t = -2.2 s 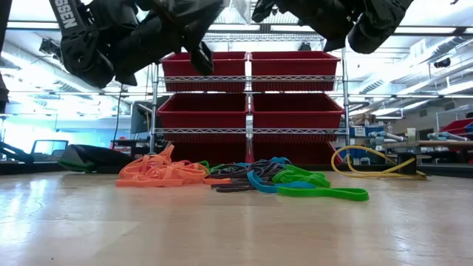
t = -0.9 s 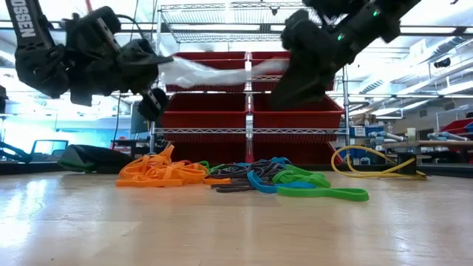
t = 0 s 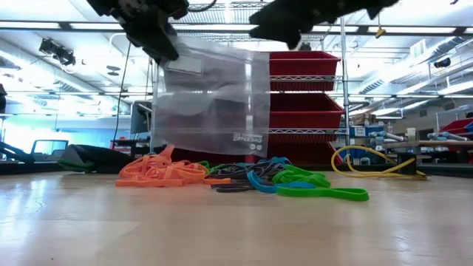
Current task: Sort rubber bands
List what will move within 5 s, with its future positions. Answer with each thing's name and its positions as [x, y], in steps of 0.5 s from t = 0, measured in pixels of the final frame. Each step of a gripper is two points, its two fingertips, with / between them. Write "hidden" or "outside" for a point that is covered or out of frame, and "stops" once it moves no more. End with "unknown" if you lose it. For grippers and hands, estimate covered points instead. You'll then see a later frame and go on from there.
clear plastic zipper bag: [211, 98] [204, 107] [202, 110] [201, 111] [200, 112] [203, 111] [204, 110] [205, 110] stops
robot's left gripper: [177, 58]/[177, 58] [171, 73]/[171, 73] [175, 72]/[175, 72] [170, 76]/[170, 76] [170, 76]/[170, 76] [172, 76]/[171, 75] [175, 73]/[175, 73] stops
robot's right gripper: [247, 23]/[247, 34] [217, 37]/[215, 47] [227, 66]/[225, 74] [219, 49]/[217, 54] [219, 52]/[218, 56] [225, 60]/[223, 63] [227, 65]/[226, 68] [221, 59]/[220, 61] [220, 52]/[219, 54] [222, 43]/[222, 44] [215, 33]/[217, 35]

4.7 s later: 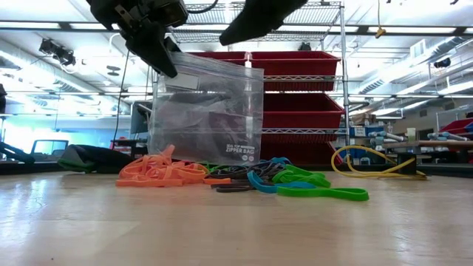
robot's right gripper: [220, 40]/[221, 42] [213, 28]/[214, 31] [211, 25]/[213, 29] [210, 24]/[212, 27] [210, 24]/[212, 27] [210, 24]/[212, 27] [210, 23]/[211, 27] outside/[200, 1] outside [200, 9]/[203, 18] [223, 60]/[225, 62]

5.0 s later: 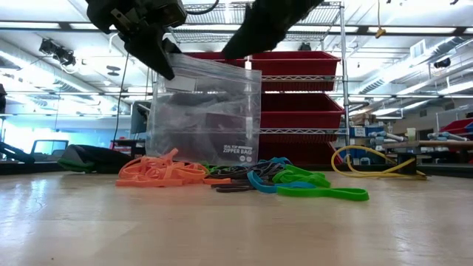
clear plastic zipper bag: [205, 111] [200, 113] [201, 112] [205, 109] [206, 107] [207, 106] [210, 104] [213, 102] [215, 104] [219, 100] [228, 93]
robot's left gripper: [173, 78]/[172, 78] [173, 79]/[173, 78] [174, 79]/[174, 79] [181, 76]/[181, 76] [191, 69]/[191, 69] [196, 73]/[196, 73] [202, 72]/[202, 72] [209, 65]/[209, 65] [218, 82]/[218, 81] [208, 70]/[207, 63] [221, 31]/[223, 17]
robot's right gripper: [223, 60]/[225, 62] [224, 79]/[225, 81] [213, 63]/[214, 67] [222, 74]/[223, 77] [235, 88]/[235, 89] [240, 93]/[239, 93] [247, 100]/[244, 98] [247, 99]/[246, 99] [253, 103]/[253, 103] [263, 103]/[263, 103] [275, 89]/[275, 89]

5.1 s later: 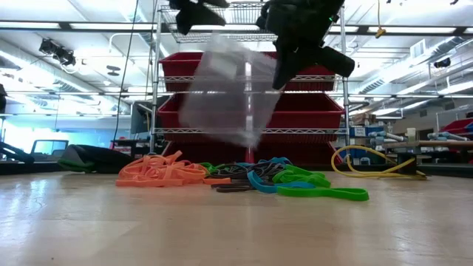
clear plastic zipper bag: [230, 91] [231, 94] [234, 99] [242, 108] [250, 107] [253, 107] [251, 106] [237, 94] [223, 96] [223, 113] [238, 120]
robot's left gripper: [226, 23]/[229, 7] [251, 53]/[258, 37] [255, 73]/[264, 61] [238, 87]/[242, 85] [245, 83]/[245, 83] [264, 86]/[264, 86] [264, 80]/[264, 80] [247, 57]/[247, 56] [238, 67]/[238, 66] [230, 86]/[231, 70] [203, 89]/[205, 70]
robot's right gripper: [275, 89]/[275, 89] [274, 90]/[274, 90] [272, 90]/[272, 90] [271, 90]/[271, 90] [268, 85]/[268, 85] [260, 84]/[260, 84] [253, 79]/[253, 79] [233, 52]/[233, 52] [228, 89]/[228, 89] [236, 95]/[236, 95] [245, 100]/[245, 100]

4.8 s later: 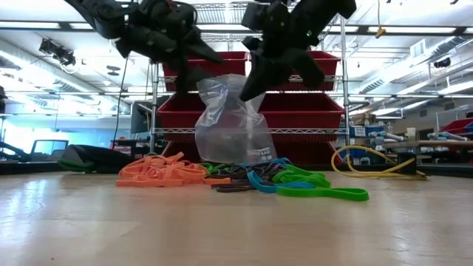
clear plastic zipper bag: [235, 122] [243, 116] [249, 112] [247, 112] [244, 112] [242, 111] [237, 110] [233, 109] [229, 105] stops
tangle of orange rubber bands: [152, 165] [152, 165] [152, 164] [154, 159] [156, 154] [157, 149] [152, 138] [148, 128] [150, 134] [146, 166] [141, 168]
orange rubber band: [154, 160] [154, 160] [154, 158] [157, 151] [160, 144] [161, 136] [159, 123] [156, 109] [155, 118] [156, 158] [147, 161]
robot's left gripper: [220, 80]/[221, 60] [183, 105]/[185, 90] [158, 137]/[155, 122] [159, 156]/[152, 153] [167, 153]/[166, 154] [171, 125]/[171, 125] [159, 104]/[159, 104] [161, 106]/[161, 105] [164, 115]/[163, 114] [164, 118]/[161, 113] [150, 135]/[148, 134]
robot's right gripper: [243, 100]/[243, 100] [250, 98]/[250, 98] [270, 90]/[270, 90] [266, 87]/[266, 87] [264, 85]/[264, 85] [263, 84]/[263, 84] [263, 84]/[263, 84] stops

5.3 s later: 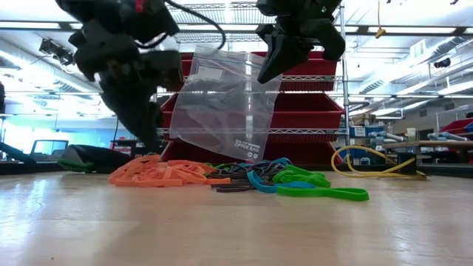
clear plastic zipper bag: [227, 103] [227, 103] [227, 103] [227, 103] [227, 103] [227, 104] [232, 107] [241, 110] [242, 109] [239, 108] [231, 105]
orange rubber band: [141, 163] [140, 166] [140, 166] [140, 166] [140, 166] [140, 166] [140, 166] [142, 168] [152, 148] [174, 91] [208, 22]
robot's left gripper: [156, 152]/[152, 147] [170, 144]/[170, 144] [184, 114]/[184, 113] [160, 135]/[159, 135] [126, 159]/[123, 158] [130, 163]/[123, 159] [146, 158]/[141, 156] [152, 169]/[149, 169] [159, 156]/[159, 156] [173, 77]/[173, 77] [214, 5]/[214, 5]
robot's right gripper: [260, 82]/[260, 82] [260, 82]/[260, 82] [260, 82]/[260, 82] [260, 82]/[260, 82] [260, 81]/[260, 81] [260, 81]/[260, 81] [263, 84]/[263, 84] [280, 95]/[280, 95] [280, 95]/[280, 95] [279, 95]/[279, 95] [266, 85]/[266, 85]

